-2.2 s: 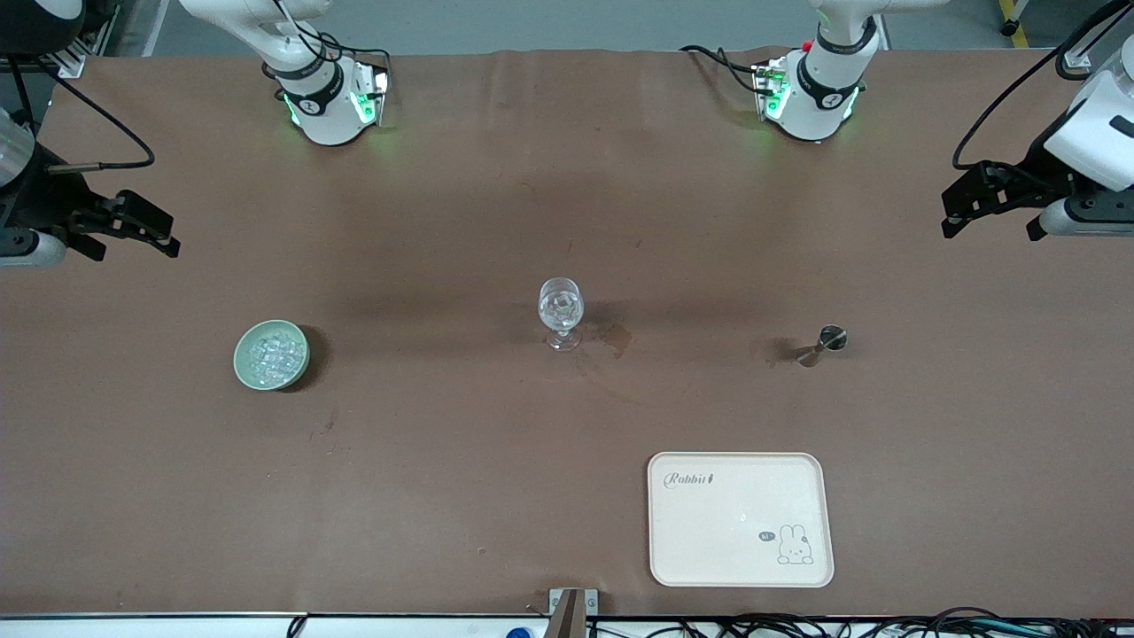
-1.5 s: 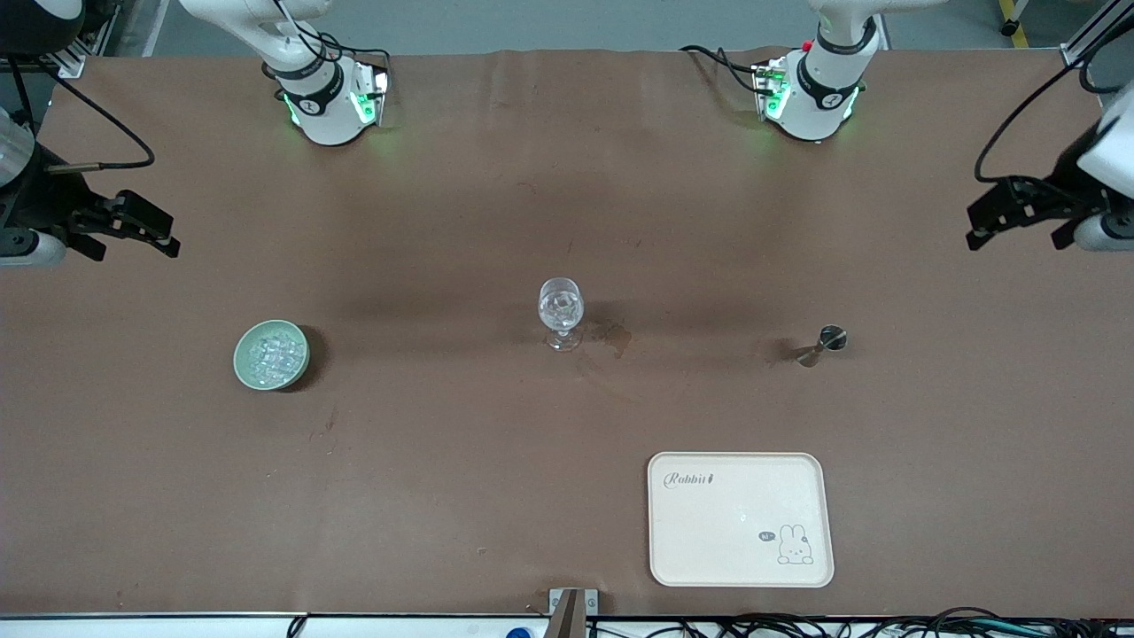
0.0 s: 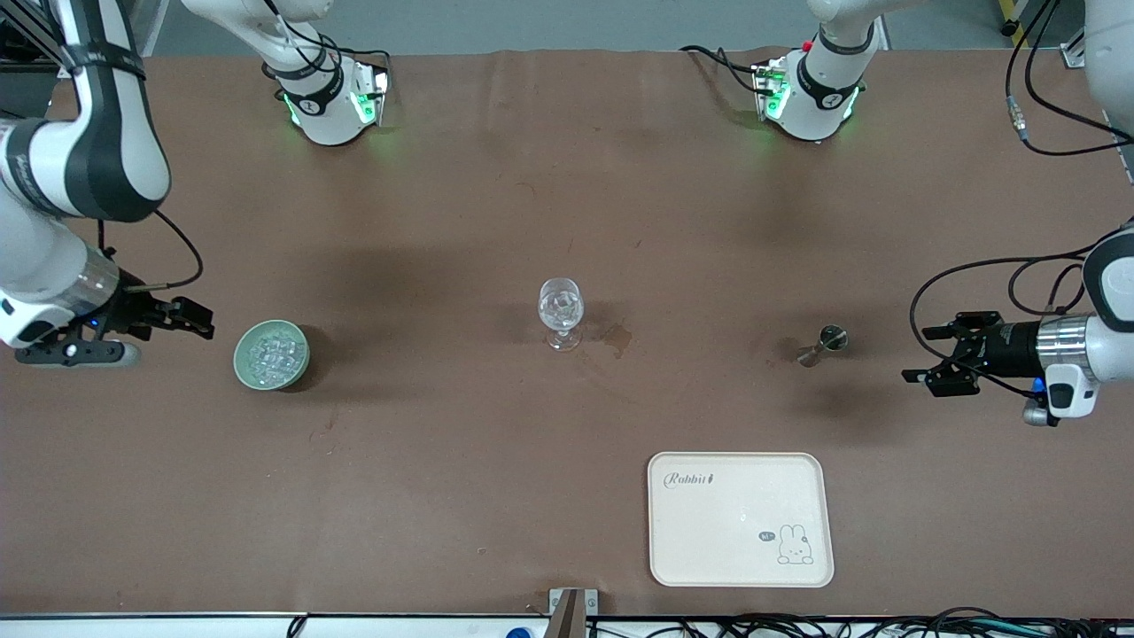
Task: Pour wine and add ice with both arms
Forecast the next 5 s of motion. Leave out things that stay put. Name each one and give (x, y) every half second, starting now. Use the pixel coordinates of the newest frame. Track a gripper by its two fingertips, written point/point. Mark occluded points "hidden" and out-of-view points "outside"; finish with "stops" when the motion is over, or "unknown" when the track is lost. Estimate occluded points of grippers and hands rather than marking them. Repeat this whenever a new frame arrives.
small metal jigger: (824, 344) (824, 344) (824, 344) (824, 344) (824, 344) (824, 344) (824, 344) (821, 342) (818, 340) (808, 335) (766, 319)
robot's left gripper: (904, 376)/(921, 336) (884, 386)/(881, 340) (852, 384)/(850, 339) (835, 378)/(835, 333) (824, 369)/(825, 328) (813, 361)/(814, 326) (811, 358)/(812, 330) (809, 352)/(810, 336) (808, 347)/(809, 337) (798, 340)/(799, 329) (757, 324)/(759, 313)
robot's right gripper: (150, 334)/(208, 333) (193, 370)/(246, 368) (225, 364)/(274, 361) (236, 360)/(281, 357) (245, 358)/(286, 356) (259, 359)/(283, 358) (264, 360)/(277, 359) (249, 359)/(263, 358) (205, 348)/(221, 347) (160, 327)/(178, 327) (132, 275)/(152, 274)

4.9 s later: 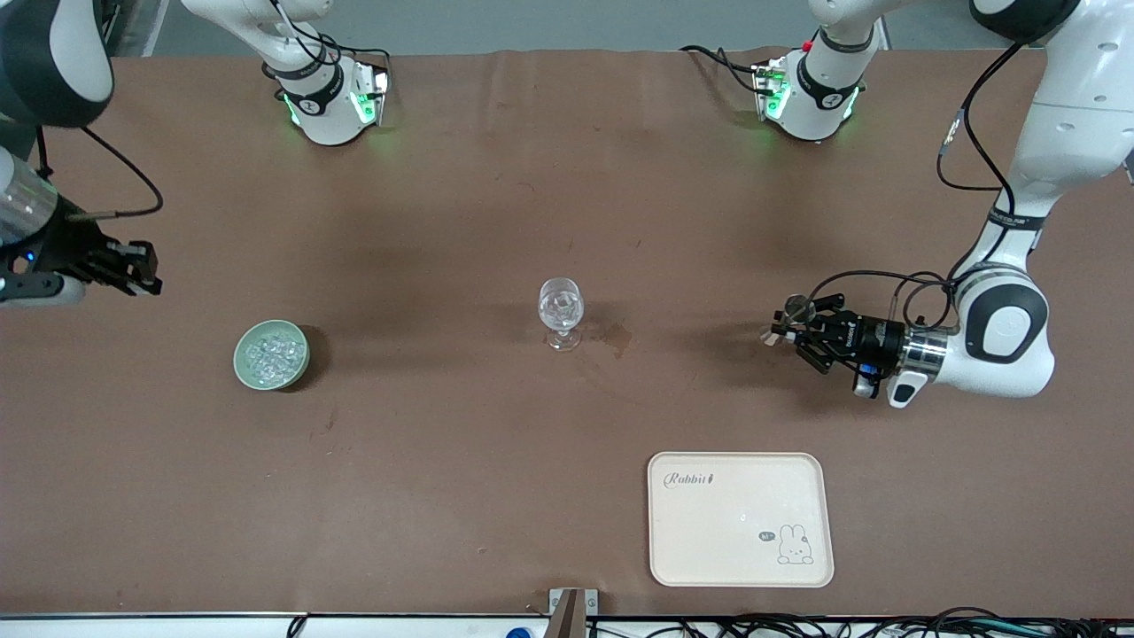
small metal jigger: (785, 323) (715, 311) (650, 308) (612, 300) (593, 292) (585, 287) (577, 283) (573, 280) stops
robot's left gripper: (772, 327)/(774, 316) (704, 321)/(706, 309) (640, 323)/(641, 311) (603, 319)/(604, 307) (591, 304)/(591, 292) stops
robot's right gripper: (137, 290)/(157, 289) (110, 263)/(131, 262) (101, 263)/(122, 262) (106, 267)/(127, 266) (107, 267)/(128, 266) (107, 268)/(128, 267) (108, 268)/(128, 267) (121, 268)/(141, 267) stops

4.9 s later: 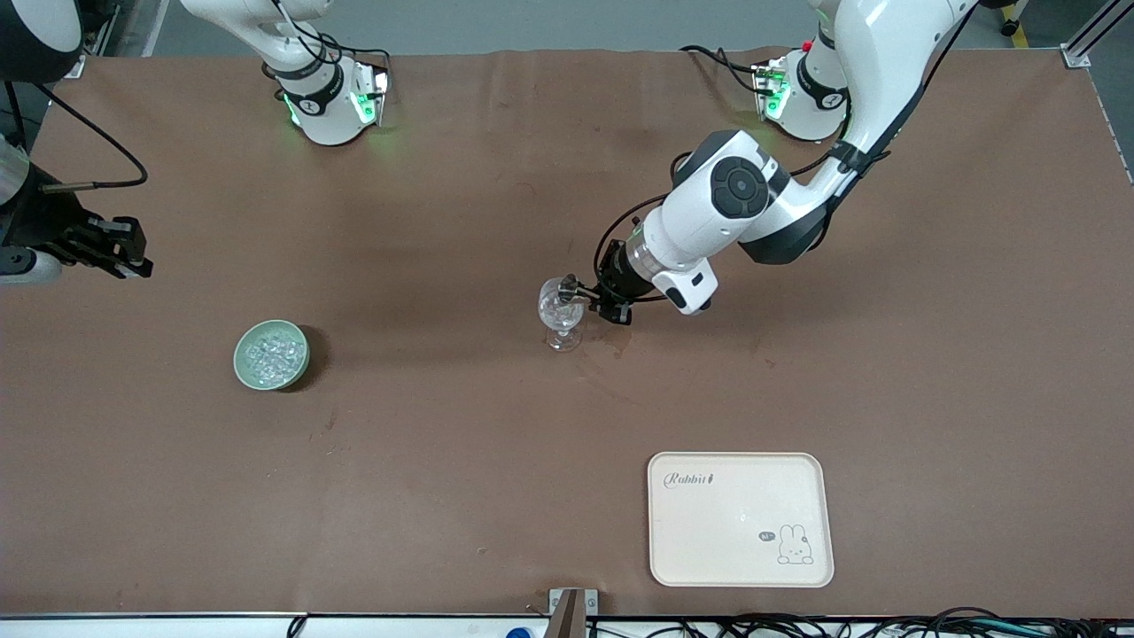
small metal jigger: (569, 287) (569, 289) (568, 286) (569, 285) (565, 293) (567, 308) (623, 367) (703, 439) (747, 471) (788, 500) (787, 500)
robot's left gripper: (593, 307)/(593, 296) (594, 308)/(594, 297) (590, 305)/(590, 294) (596, 305)/(596, 294) (594, 315)/(594, 304) (580, 312)/(580, 300) (635, 382)/(632, 368) (708, 461)/(703, 446) (768, 503)/(763, 490) (782, 513)/(776, 501) (778, 512)/(772, 501)
robot's right gripper: (127, 271)/(148, 270) (128, 271)/(148, 270) (128, 271)/(148, 270) (128, 271)/(148, 270) (128, 271)/(148, 270) (140, 270)/(160, 270) (221, 274)/(240, 274) (366, 300)/(383, 303) (488, 315)/(504, 318) (530, 295)/(546, 298) (538, 291)/(553, 294)

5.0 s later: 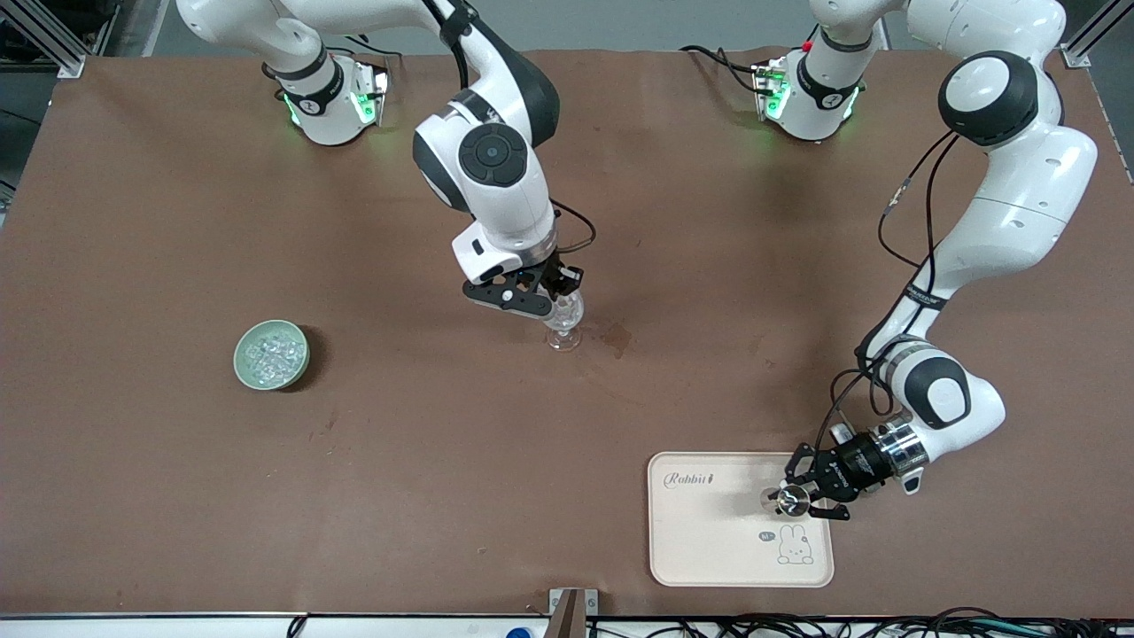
robot's left gripper: (779, 512)/(772, 501) (771, 510)/(765, 499) (767, 510)/(759, 497) (791, 524)/(768, 485) (832, 518)/(806, 467) (857, 491)/(843, 438) (865, 459)/(874, 411) (875, 438)/(903, 396) (908, 386)/(958, 354) (935, 323)/(1005, 302) (940, 243)/(1020, 229)
robot's right gripper: (538, 291)/(553, 294) (544, 296)/(559, 300) (550, 293)/(568, 297) (530, 290)/(581, 303) (411, 318)/(467, 337) (210, 321)/(271, 337) (151, 269)/(210, 284) (101, 245)/(165, 252) (40, 216)/(115, 220) (49, 211)/(125, 210) (60, 229)/(134, 228)

